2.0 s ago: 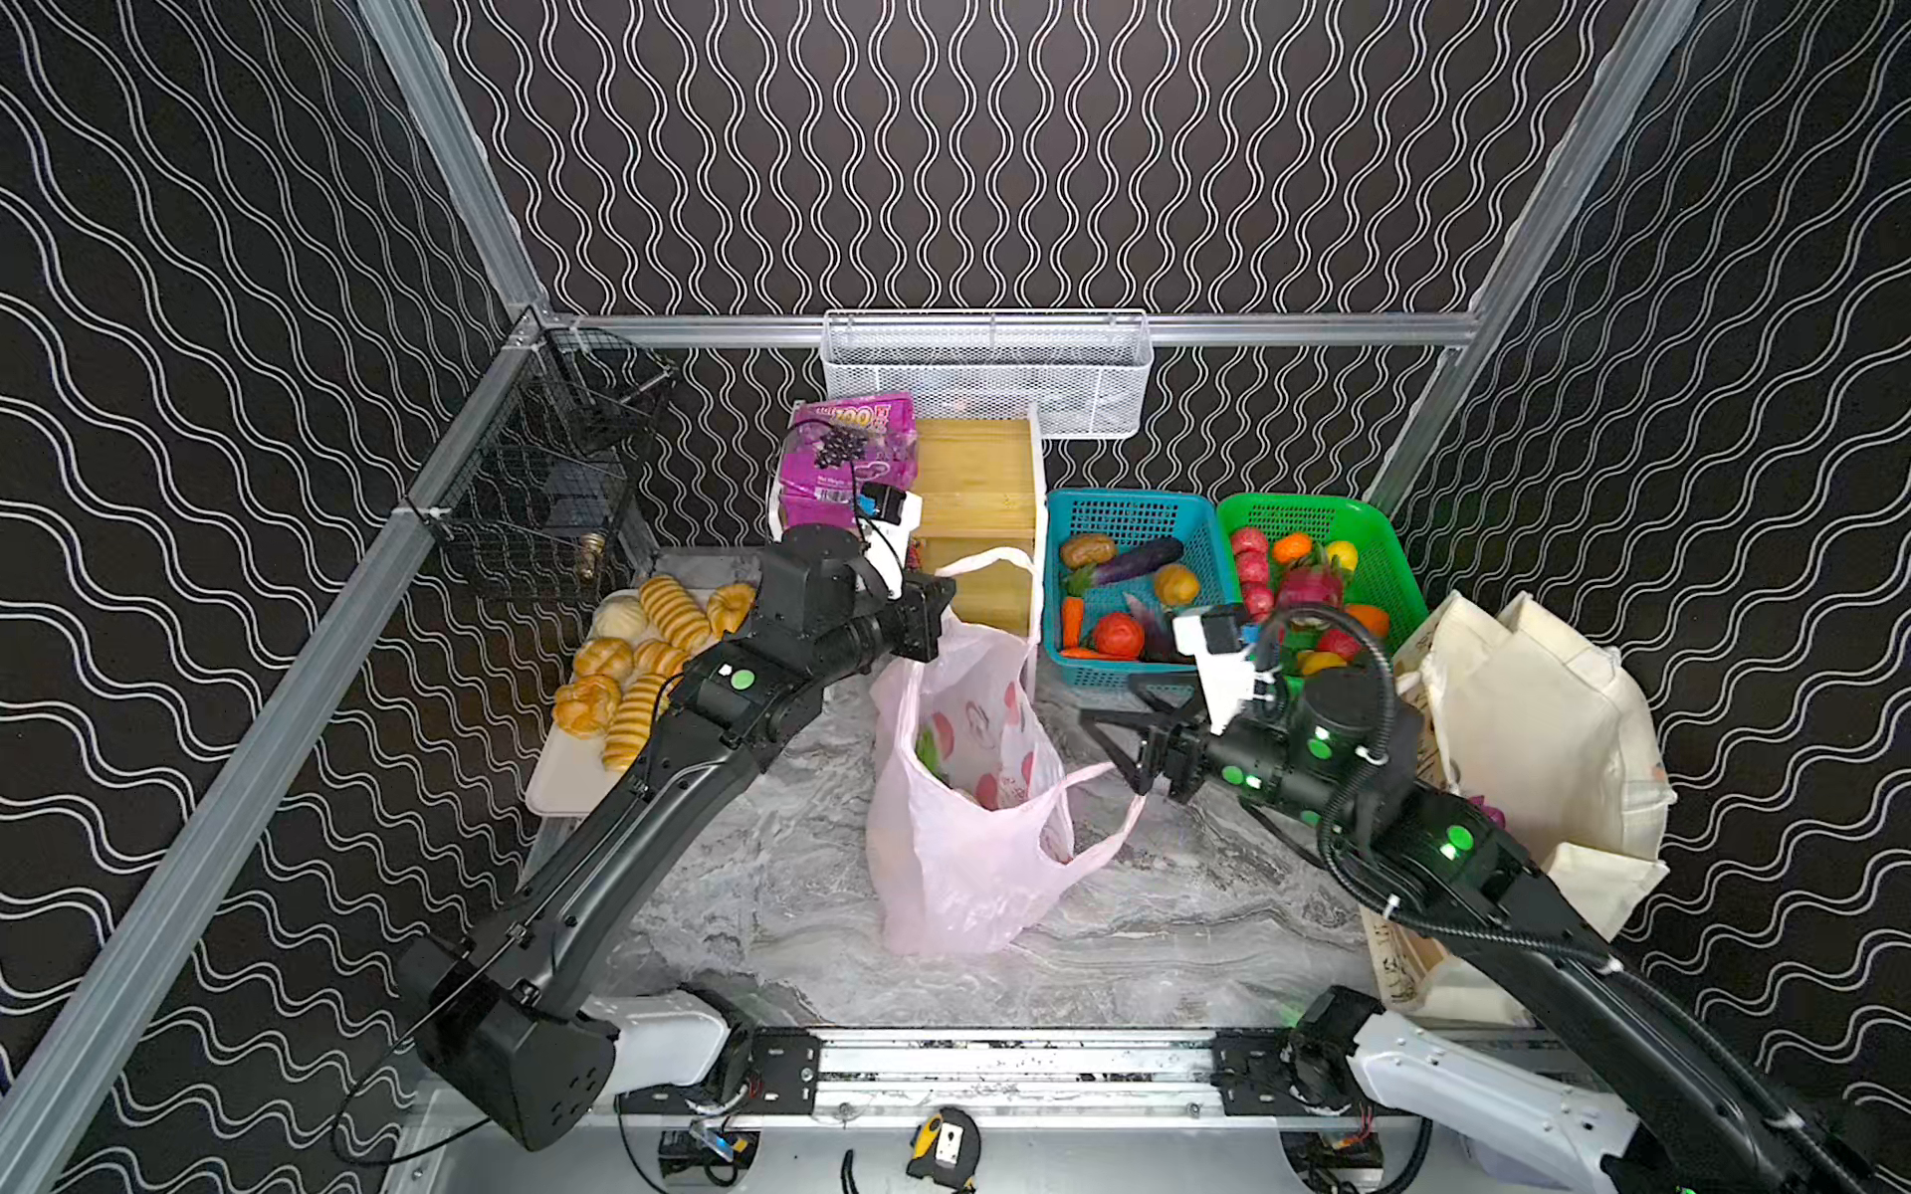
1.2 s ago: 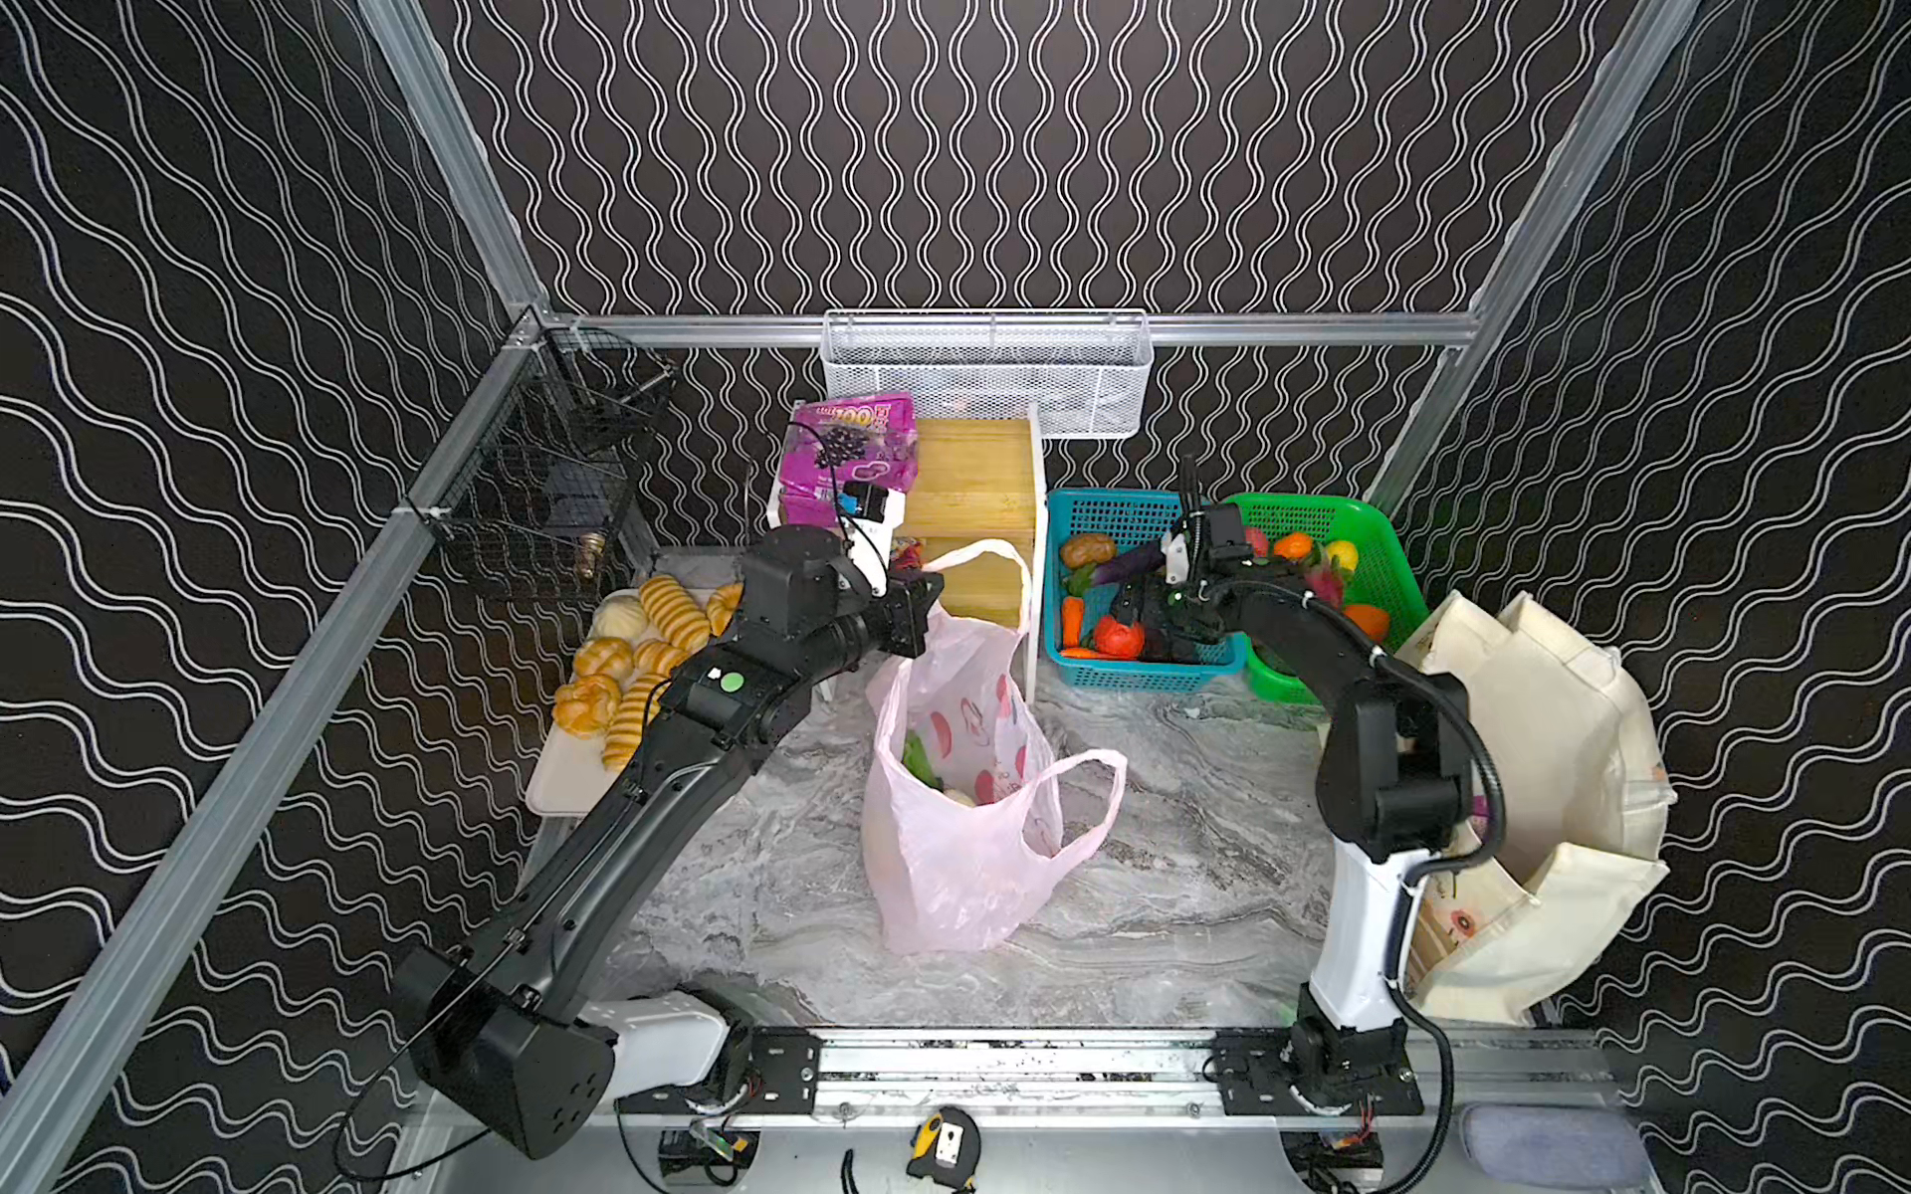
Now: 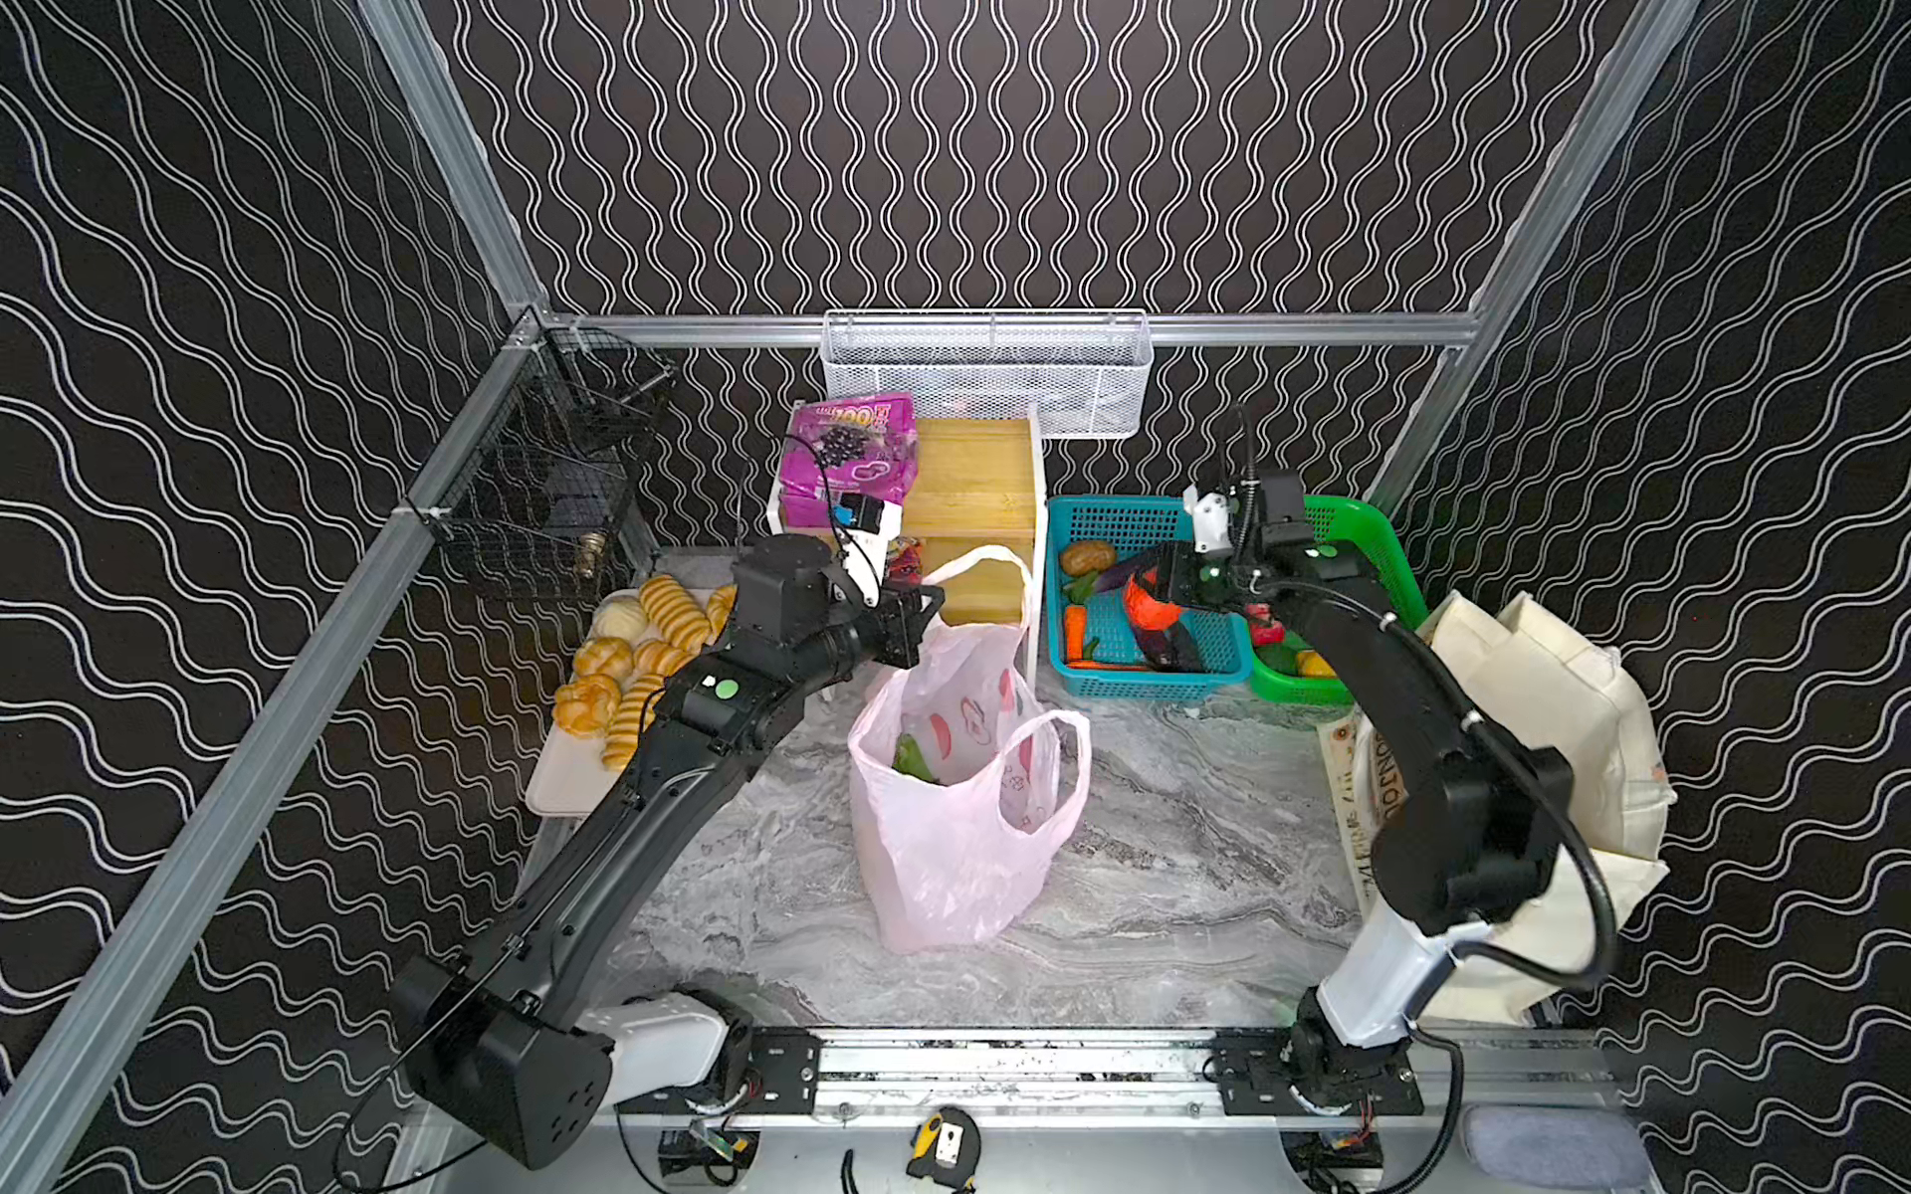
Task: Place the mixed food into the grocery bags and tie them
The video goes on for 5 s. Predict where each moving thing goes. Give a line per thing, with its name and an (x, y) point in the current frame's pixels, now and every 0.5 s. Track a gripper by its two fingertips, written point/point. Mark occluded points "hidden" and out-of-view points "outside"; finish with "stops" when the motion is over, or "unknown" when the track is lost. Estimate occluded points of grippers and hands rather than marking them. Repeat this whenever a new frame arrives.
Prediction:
red tomato: (1153, 600) (1074, 707) (960, 730) (933, 763) (919, 747) stops
yellow potato: hidden hidden (1176, 591) (1176, 591) hidden hidden hidden hidden (1157, 577) (1075, 644) (985, 729)
robot's right gripper: (1139, 577)/(1170, 580) (1054, 712)/(1079, 703) (941, 710)/(973, 690) (997, 686)/(1060, 649) (1154, 584)/(1215, 597) (1155, 580)/(1207, 596) (1161, 582)/(1199, 593) (1172, 582)/(1188, 587) (1177, 573)/(1194, 578) (1089, 682)/(1104, 675) (1002, 758)/(1019, 744)

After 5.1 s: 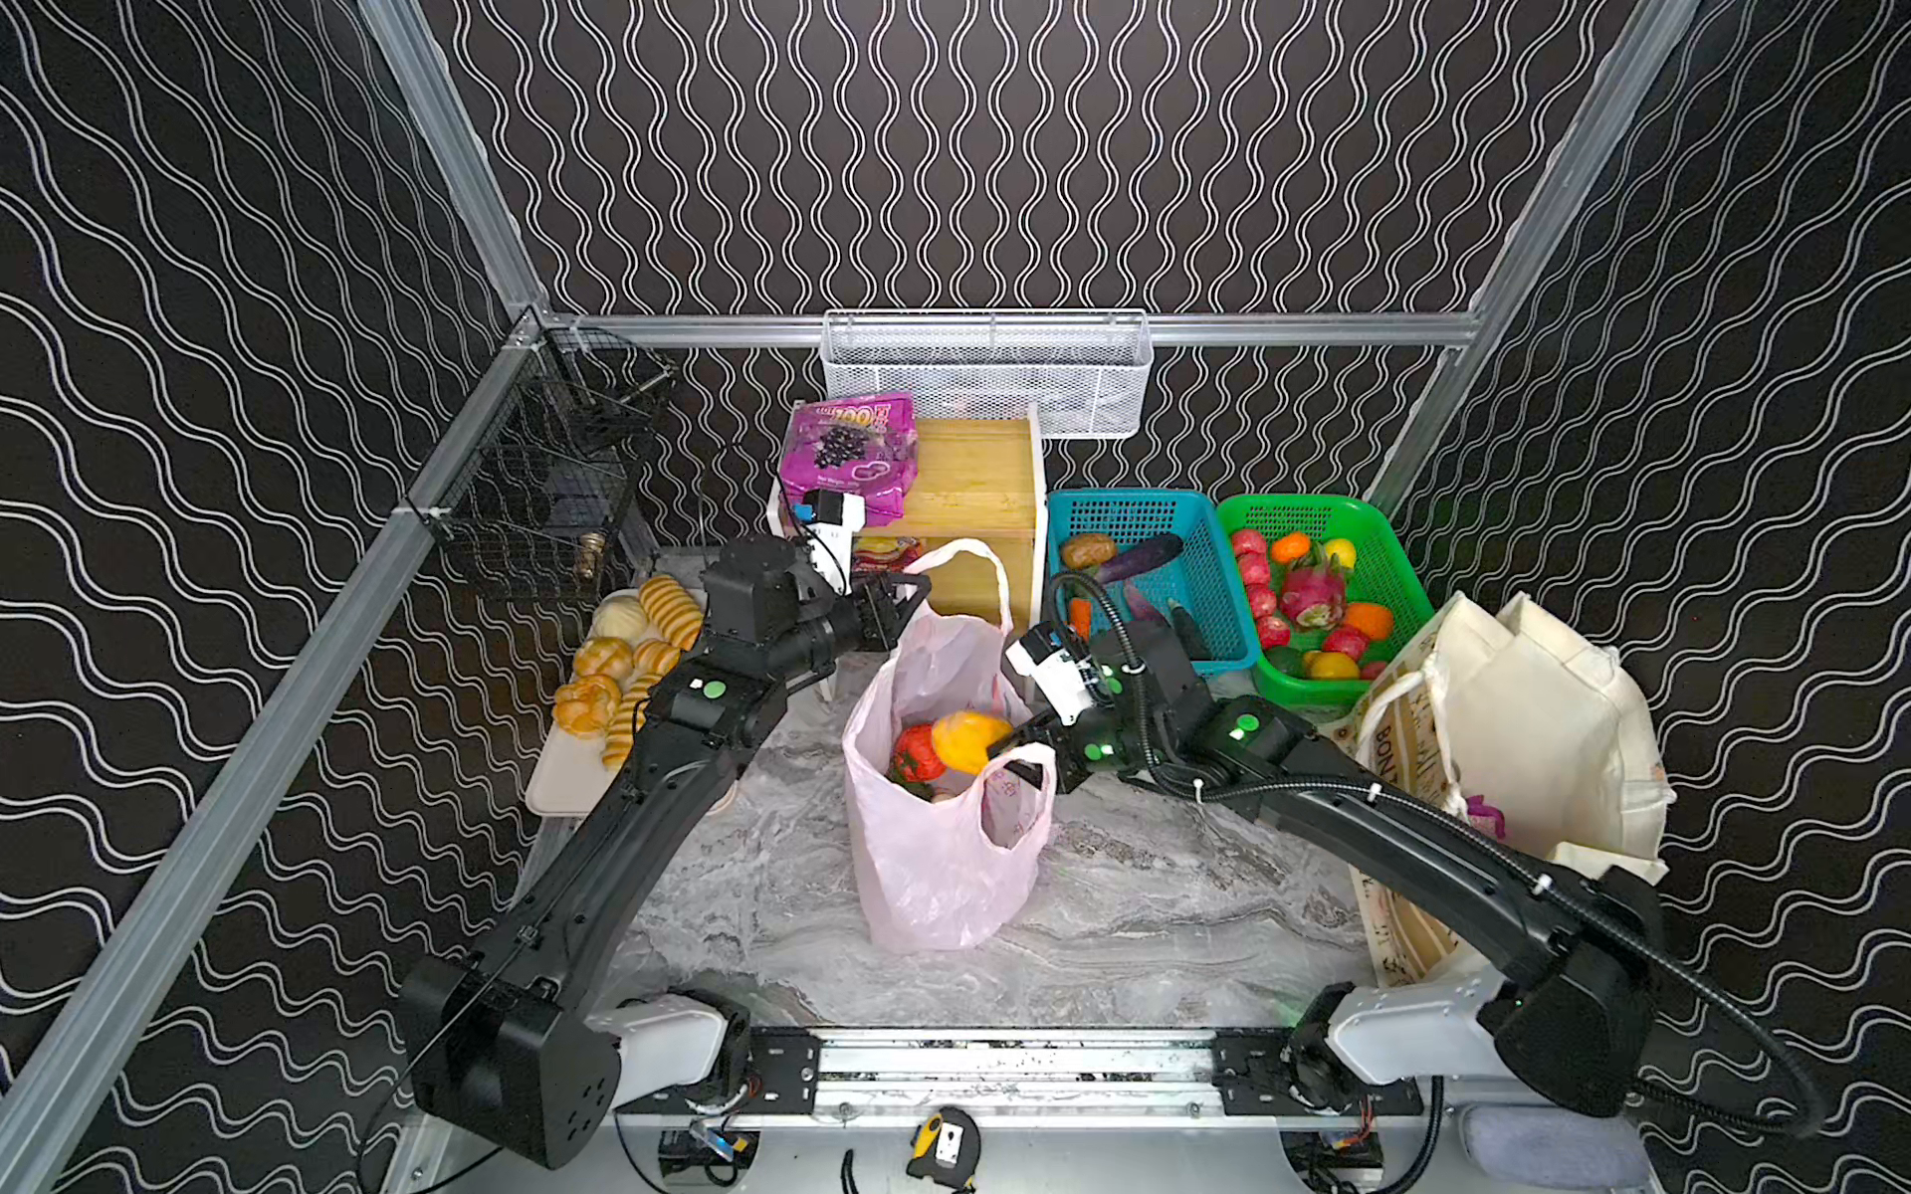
pink plastic bag: (947, 788) (950, 791) (938, 785) (938, 785) (947, 795) (952, 836) (961, 841) (957, 844) (955, 831) (958, 817) (977, 832)
red tomato: (923, 749) (917, 749) (914, 746) (908, 746) (878, 791) (872, 857) (866, 862) (862, 863) (874, 860) (889, 857) (897, 855)
yellow potato: (973, 740) (967, 776) (963, 772) (959, 767) (930, 784) (923, 827) (939, 822) (933, 828) (933, 816) (936, 802) (956, 812)
robot's left gripper: (926, 582)/(926, 582) (905, 587)/(906, 587) (899, 588)/(900, 588) (894, 590)/(894, 590) (855, 616)/(855, 616) (816, 677)/(856, 665) (920, 608)/(949, 614) (1038, 654)/(1053, 665) (1031, 645)/(1031, 645) (1042, 645)/(1043, 646) (1059, 673)/(1059, 673)
robot's right gripper: (991, 754)/(1011, 738) (1030, 730)/(1082, 696) (1089, 766)/(1123, 721) (1058, 698)/(1058, 697) (1092, 647)/(1092, 647) (1056, 635)/(1056, 635) (1045, 648)/(1045, 648) (1055, 650)/(1055, 650) (1043, 728)/(1081, 672) (1012, 763)/(1044, 679) (1011, 755)/(1024, 684)

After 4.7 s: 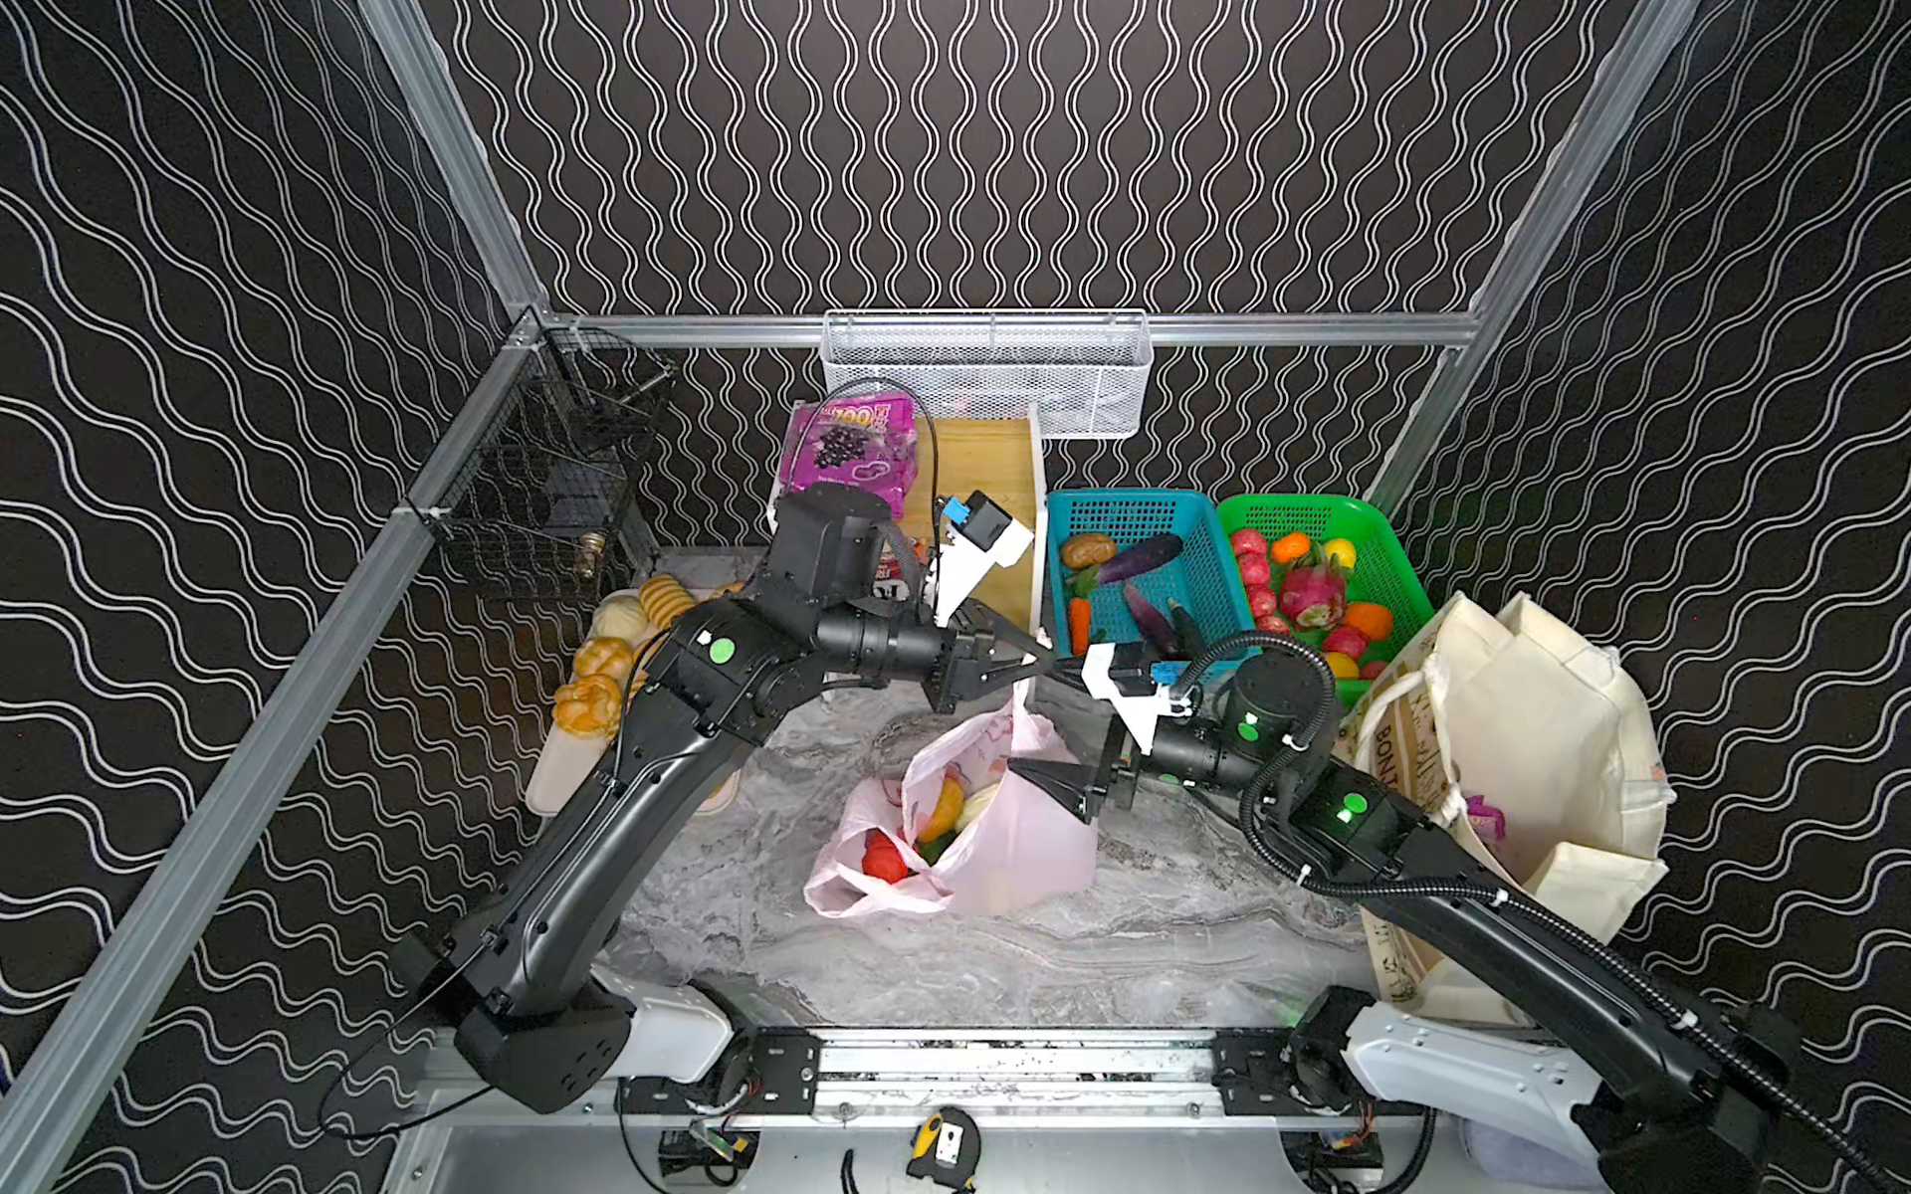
pink plastic bag: (967, 824) (984, 838) (989, 839) (994, 839) (999, 837) (1009, 827) (1012, 824) (1008, 816) (995, 802) (979, 809) (979, 817)
red tomato: (887, 857) (904, 854) (908, 854) (911, 854) (914, 854) hidden hidden hidden hidden (893, 818) (893, 818)
robot's left gripper: (1050, 659)/(1050, 659) (1057, 674)/(1057, 674) (1059, 665)/(1059, 665) (1062, 668)/(1062, 669) (1025, 655)/(1050, 686) (960, 733)/(972, 803) (1007, 789)/(1001, 870) (1042, 776)/(1042, 778) (927, 621)/(928, 621) (922, 592)/(980, 624) (911, 658)/(962, 718)
robot's right gripper: (1014, 760)/(1042, 670) (1020, 731)/(1028, 687) (1016, 727)/(1024, 691) (1012, 725)/(1017, 696) (1027, 720)/(1027, 720) (1044, 685)/(1044, 685) (1043, 678)/(1043, 678) (1049, 680)/(1049, 680) (1024, 680)/(1025, 680) stops

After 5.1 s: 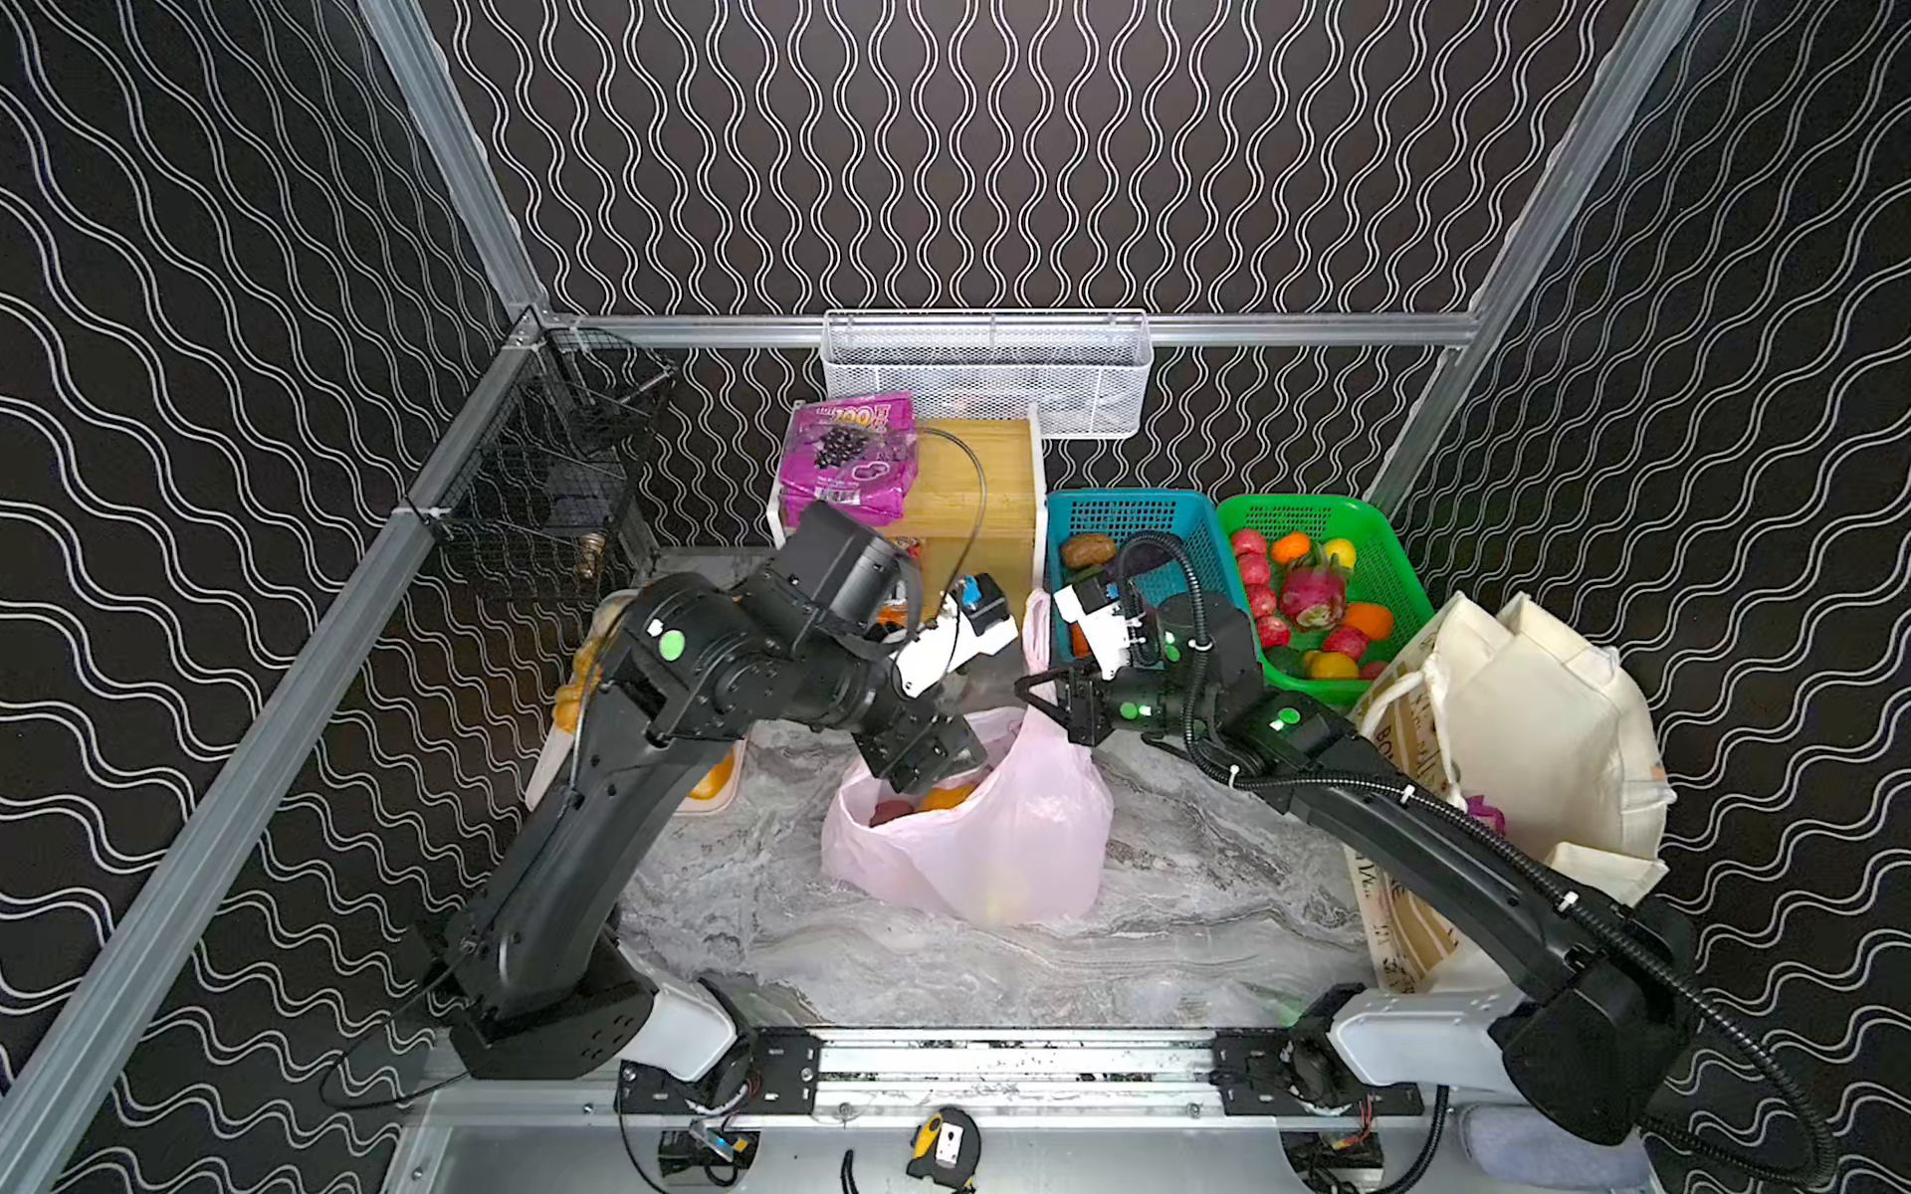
yellow potato: (950, 800) (950, 800) (963, 807) (973, 812) (973, 811) (971, 809) (974, 807) stops
robot's left gripper: (939, 699)/(980, 761) (958, 748)/(959, 749) (1029, 710)/(1030, 710) (1062, 681)/(1062, 681) (1079, 683)/(1080, 683) (1095, 696)/(1095, 696) (1097, 692)/(1097, 692) (1101, 674)/(1101, 674) (1100, 668)/(1102, 669) (1014, 622)/(1064, 659) (1003, 643)/(1034, 661)
robot's right gripper: (1019, 688)/(1020, 686) (1018, 689)/(1020, 688) (989, 707)/(994, 702) (985, 743)/(989, 728) (997, 763)/(1004, 726) (1000, 758)/(1012, 719) (1001, 762)/(1011, 719) (1002, 731)/(1014, 702) (1005, 714)/(1008, 708) (1009, 716)/(1009, 714) (998, 726)/(998, 723)

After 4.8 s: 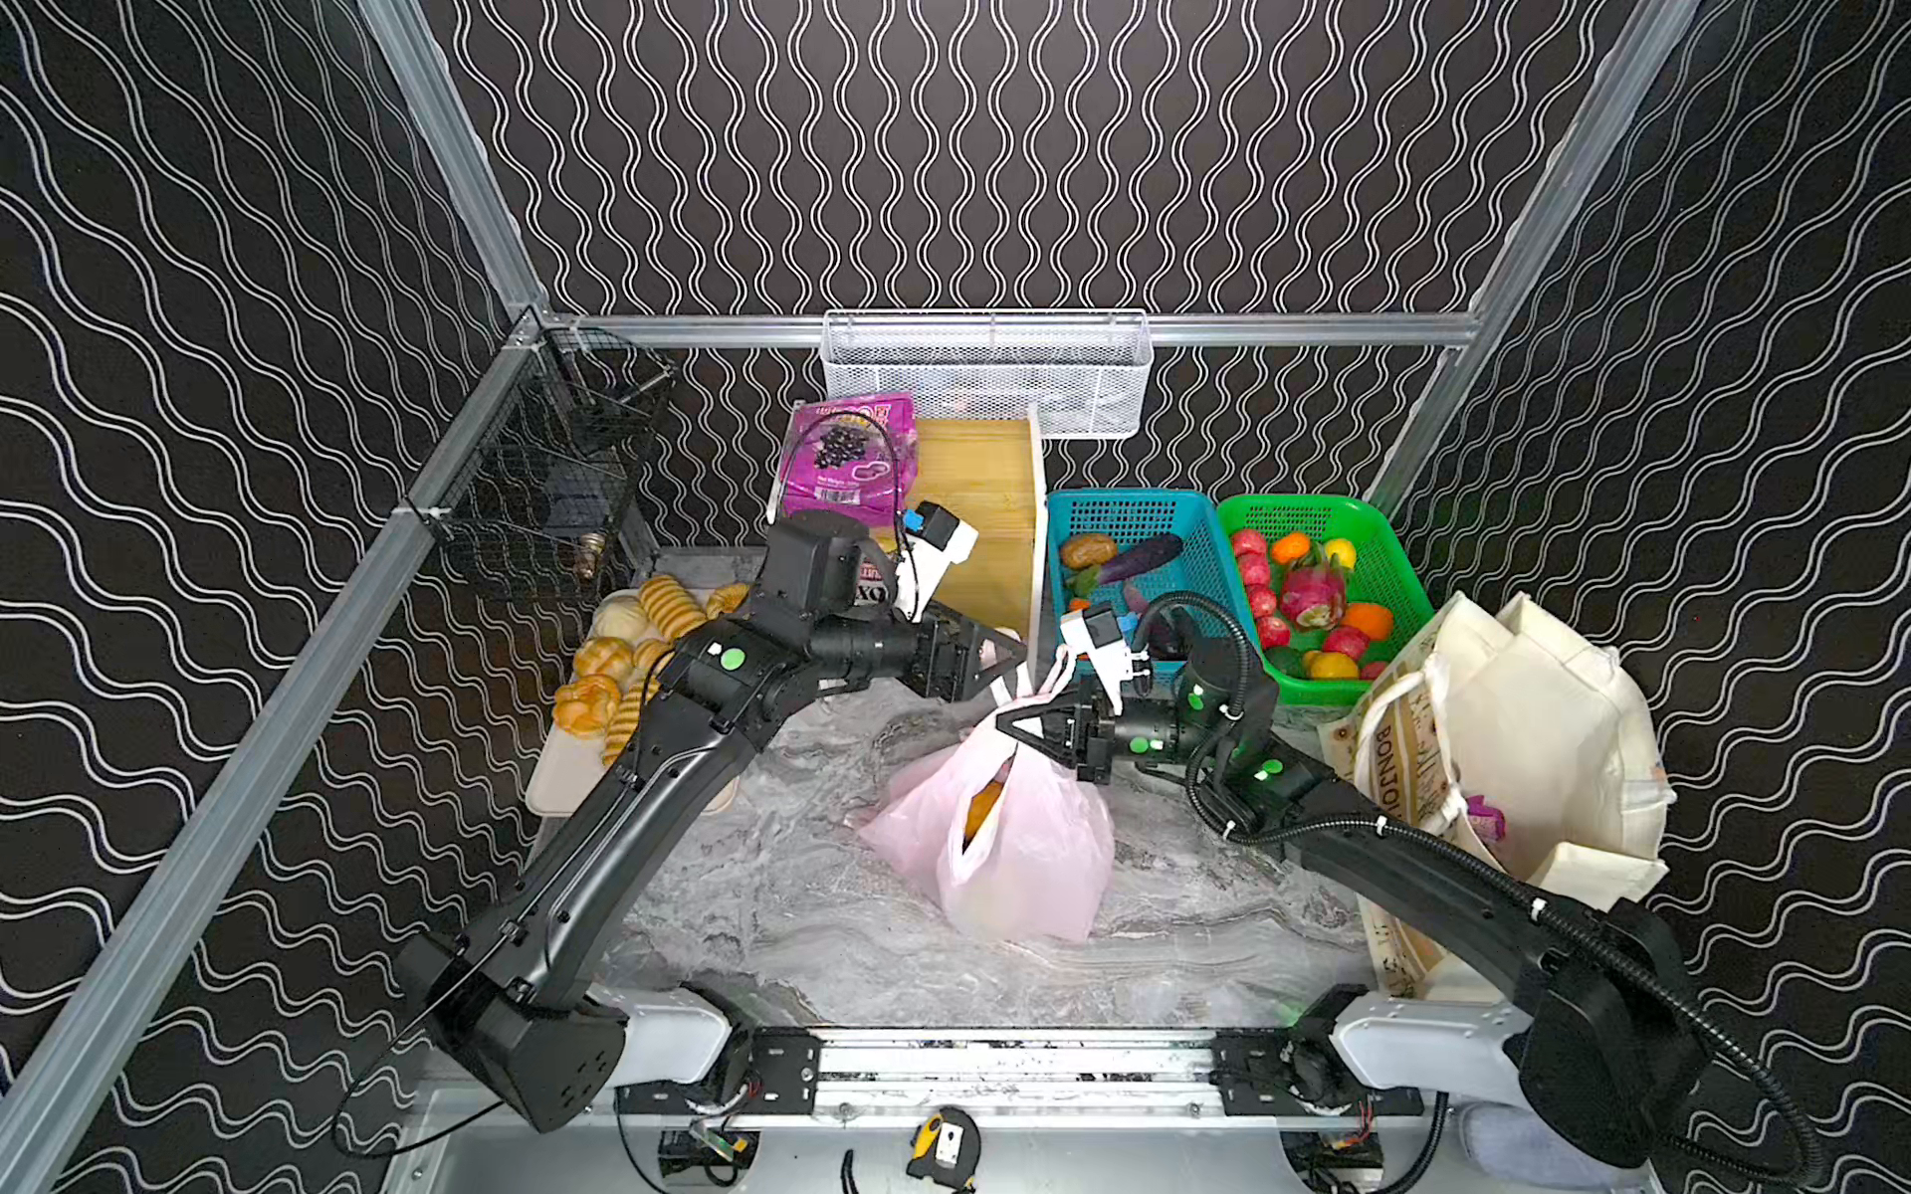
robot's left gripper: (979, 630)/(1022, 652) (1017, 660)/(1018, 660) (1011, 664)/(1012, 664) (999, 668)/(1000, 668) (986, 680)/(1012, 694) (1001, 701)/(1013, 716) (1009, 703)/(1010, 704) (1009, 702)/(1010, 702) (981, 665)/(998, 679) (987, 642)/(989, 643) (985, 692)/(985, 692)

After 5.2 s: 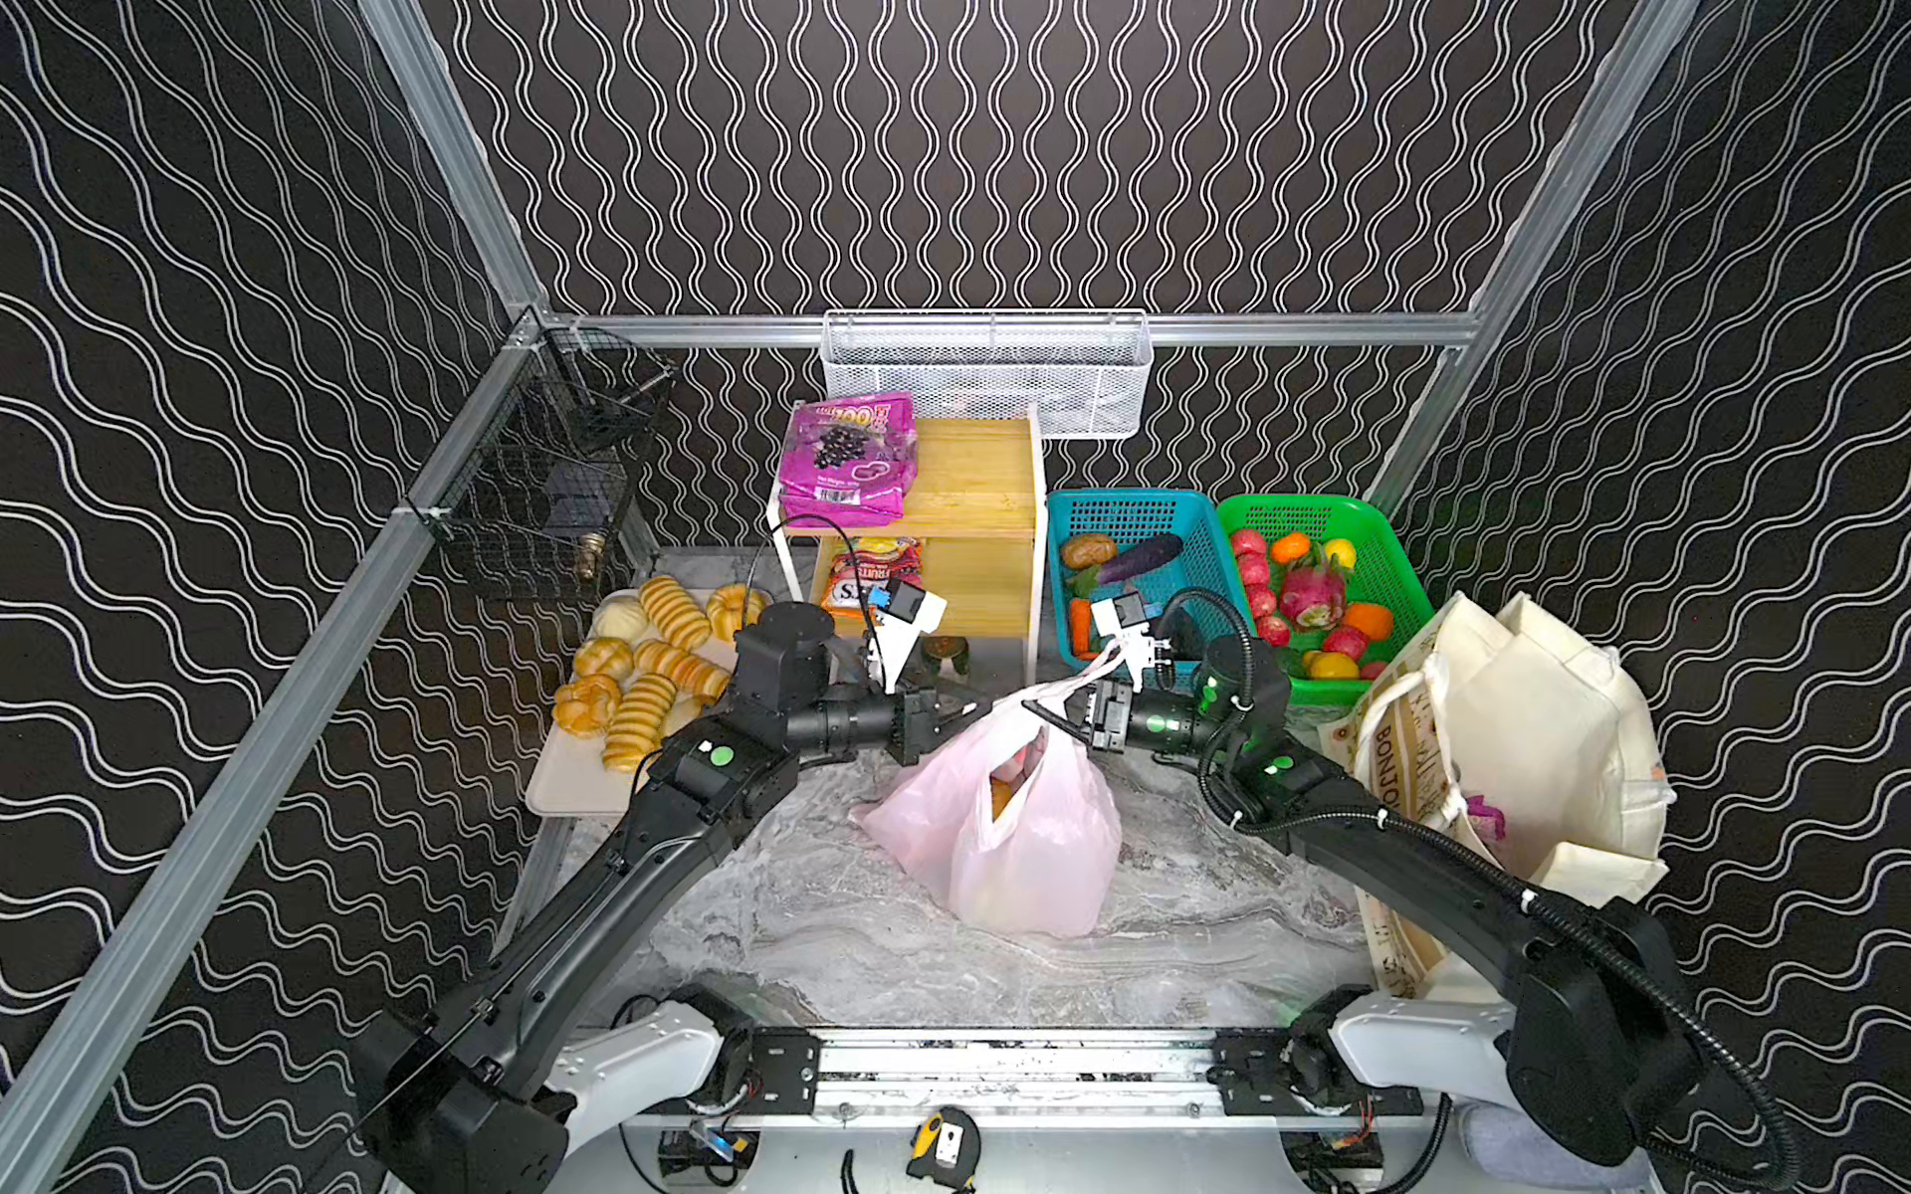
robot's left gripper: (991, 705)/(991, 706) (1028, 759)/(1029, 759) (1025, 758)/(1026, 758) (1027, 760)/(1027, 760) (1019, 756)/(1038, 763) (1003, 718)/(1036, 755) (1020, 721)/(1041, 785) (983, 699)/(1006, 771) (988, 687)/(1007, 752) (1010, 697)/(1023, 759) (1025, 733)/(1032, 794)

